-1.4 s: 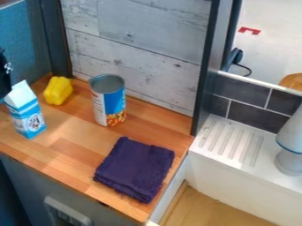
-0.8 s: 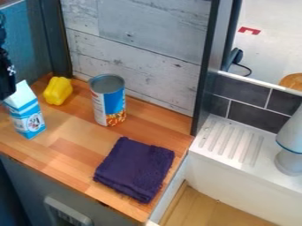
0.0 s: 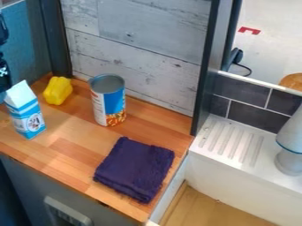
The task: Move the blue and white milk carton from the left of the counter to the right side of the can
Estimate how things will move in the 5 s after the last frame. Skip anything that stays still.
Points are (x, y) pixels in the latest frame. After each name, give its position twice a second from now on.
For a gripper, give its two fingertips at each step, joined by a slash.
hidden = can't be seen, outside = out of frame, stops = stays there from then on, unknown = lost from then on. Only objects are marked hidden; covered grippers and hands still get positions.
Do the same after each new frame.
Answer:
blue and white milk carton: (25, 111) (25, 111) (25, 111) (24, 112) (23, 112) (27, 104) (62, 63) (112, 63) (144, 75) (153, 110) (159, 118)
black robot gripper: (4, 91)/(0, 76) (15, 91)/(0, 77) (29, 93)/(1, 79) (30, 105)/(4, 90) (29, 106)/(8, 93) (32, 96)/(10, 84) (69, 55)/(46, 41) (121, 57)/(98, 43) (154, 71)/(132, 57) (162, 106)/(141, 92) (167, 114)/(146, 101)

